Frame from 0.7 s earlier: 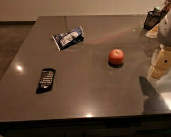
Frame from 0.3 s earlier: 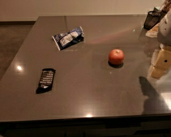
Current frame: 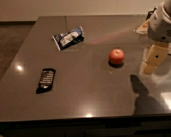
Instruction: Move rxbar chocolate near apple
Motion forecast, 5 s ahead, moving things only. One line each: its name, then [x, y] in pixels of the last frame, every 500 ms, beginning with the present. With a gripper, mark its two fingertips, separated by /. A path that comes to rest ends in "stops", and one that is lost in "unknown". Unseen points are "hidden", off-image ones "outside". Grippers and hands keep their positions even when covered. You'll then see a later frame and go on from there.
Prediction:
robot gripper: [144, 76]/[137, 32] [120, 72]/[112, 30] [101, 71]/[91, 32] [87, 73]/[75, 37] [79, 77]/[64, 44] [70, 82]/[53, 51] [65, 84]/[46, 56] [61, 87]/[41, 60] [58, 86]/[41, 62] [56, 83]/[43, 64] [54, 76]/[48, 67]

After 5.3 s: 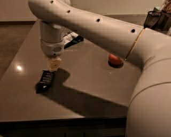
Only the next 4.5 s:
black rxbar chocolate bar: [46, 82] [53, 77] [60, 72] [70, 63] [80, 55] [89, 51] [94, 50] [98, 51] [100, 53] [100, 54]
robot gripper: [53, 71]/[51, 70] [59, 66]/[57, 65] [64, 61]/[63, 60] [74, 52]/[73, 51] [85, 45]/[83, 44] [94, 42]/[93, 41] [101, 42]/[100, 41] [106, 44]/[104, 42] [108, 45]/[107, 44] [112, 52]/[104, 32]

